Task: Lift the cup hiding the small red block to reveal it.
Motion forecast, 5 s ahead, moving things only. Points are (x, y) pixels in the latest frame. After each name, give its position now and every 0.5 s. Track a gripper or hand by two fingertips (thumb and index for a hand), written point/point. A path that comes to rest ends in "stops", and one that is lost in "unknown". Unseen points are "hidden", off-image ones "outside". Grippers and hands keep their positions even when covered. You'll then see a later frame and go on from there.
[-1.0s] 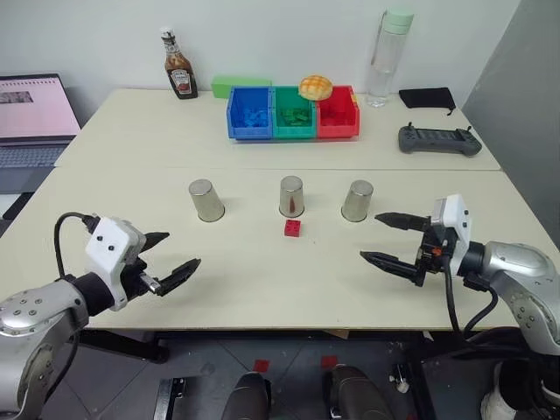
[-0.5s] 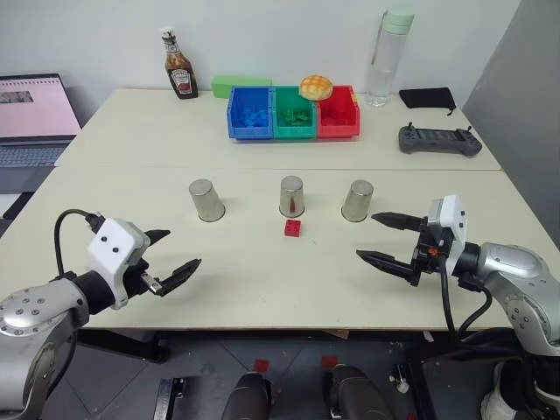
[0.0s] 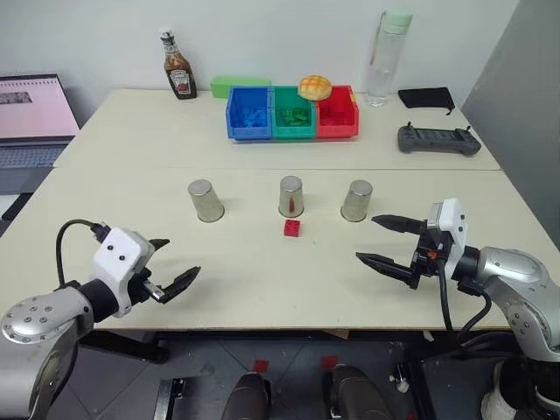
steel cup: (291, 197) (291, 197) (291, 197) (291, 197) (286, 180) (306, 177) (356, 200) (356, 200) (356, 200) (356, 200) (358, 191)
steel cup: (356, 200) (356, 200) (356, 200) (356, 200) (356, 200) (328, 216) (283, 201) stops
left gripper: (200, 267)/(170, 241) (204, 268)/(174, 239) (204, 265)/(175, 235) (204, 262)/(175, 233) (205, 261)/(175, 231) (203, 259)/(174, 229) (204, 256)/(176, 227) (223, 255)/(200, 222) (259, 249)/(239, 213) stops
right gripper: (355, 254)/(371, 219) (358, 252)/(374, 217) (359, 255)/(374, 219) (359, 257)/(374, 221) (358, 261)/(373, 224) (356, 264)/(371, 226) (355, 263)/(370, 227) (353, 239)/(374, 210) (355, 216)/(378, 199) (338, 198)/(367, 186) (342, 188)/(372, 178)
hand on the left: outside outside outside outside (298, 185)/(272, 177) (319, 180)/(293, 177) (364, 192)/(337, 190) outside outside outside outside
hand on the right: outside outside outside outside (437, 168)/(411, 180) (353, 202)/(329, 220) (293, 199)/(262, 216) outside outside outside outside

